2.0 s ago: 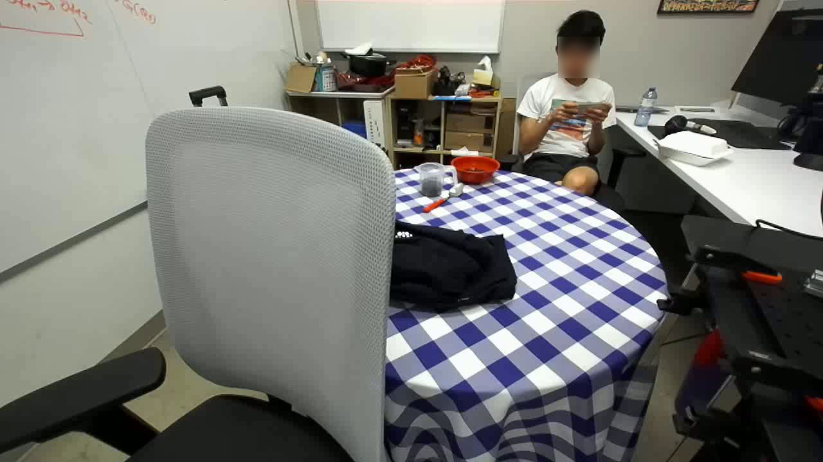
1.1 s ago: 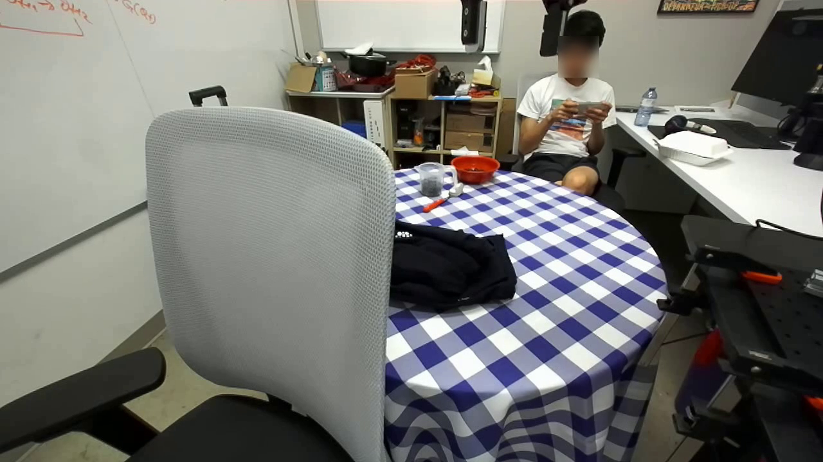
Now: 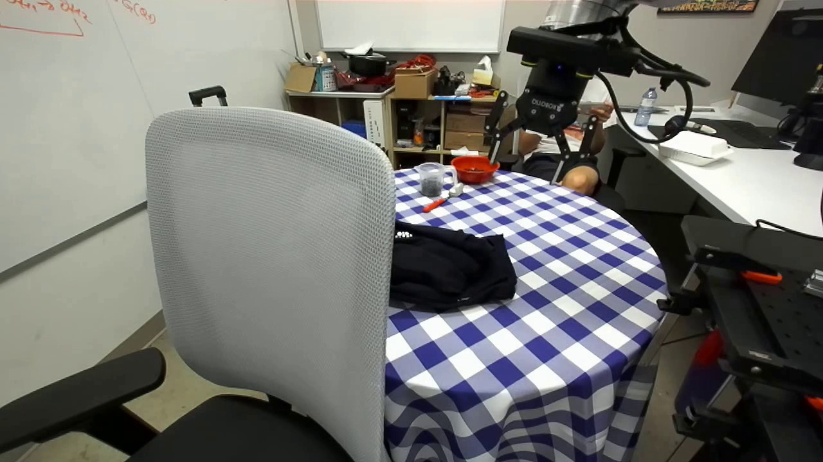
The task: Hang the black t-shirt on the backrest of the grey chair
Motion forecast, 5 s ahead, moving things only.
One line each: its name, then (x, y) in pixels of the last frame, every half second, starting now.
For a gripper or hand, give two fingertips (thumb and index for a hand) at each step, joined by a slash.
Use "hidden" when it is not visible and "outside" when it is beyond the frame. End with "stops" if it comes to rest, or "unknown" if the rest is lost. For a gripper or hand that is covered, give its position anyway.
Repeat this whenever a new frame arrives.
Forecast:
black t-shirt: (435, 266) (435, 266) (435, 266) (435, 266) (435, 266) (435, 266) (435, 265) (434, 259) (433, 253) (430, 244) (418, 225)
robot gripper: (491, 163)/(554, 184) (491, 168)/(544, 193) (491, 173)/(534, 203) (491, 180)/(524, 214) (486, 211)/(516, 243) (475, 231)/(501, 260) (469, 240)/(488, 261) (458, 211)/(472, 226) (446, 181)/(457, 190) (426, 146)/(433, 151) (387, 86)/(395, 91)
hand on the left: outside outside outside outside outside outside (568, 104)/(577, 104) (567, 102)/(576, 102) (566, 101)/(575, 101) (563, 95)/(568, 97) (567, 32)/(575, 22)

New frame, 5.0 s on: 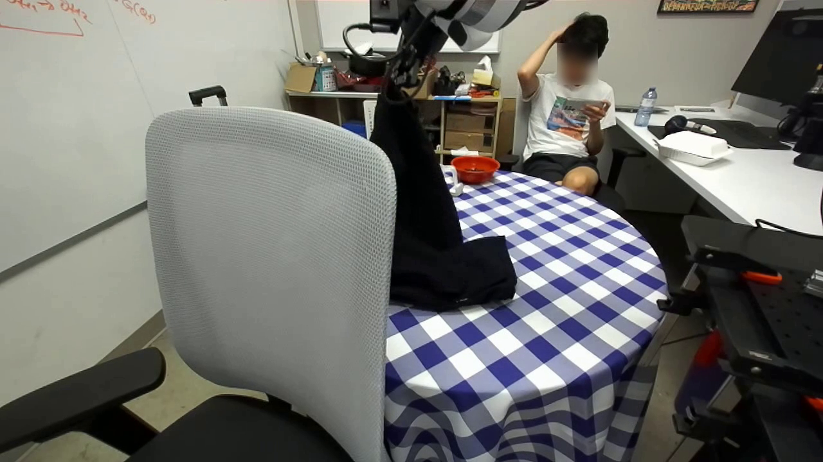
black t-shirt: (418, 225) (401, 176) (345, 144) (277, 118) (224, 107) (195, 116) (211, 154) (215, 164) stops
robot gripper: (387, 86)/(395, 91) (350, 5)/(357, 8) outside outside outside outside (147, 249)/(161, 253) (131, 219)/(172, 236) (153, 143)/(225, 172) (226, 47)/(303, 67) (320, 35)/(388, 47)
hand on the left: (567, 32)/(575, 22) (573, 28)/(582, 19) (576, 29)/(585, 20) (575, 33)/(585, 24) (567, 63)/(575, 60) (569, 96)/(577, 100) stops

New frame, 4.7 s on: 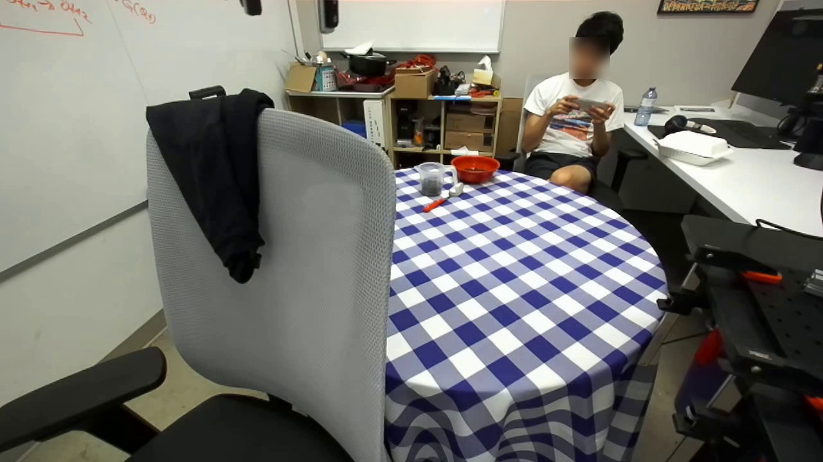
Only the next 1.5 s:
robot gripper: (253, 14)/(329, 30) (353, 46)/(418, 56) (453, 77)/(506, 83) (547, 107)/(589, 108)

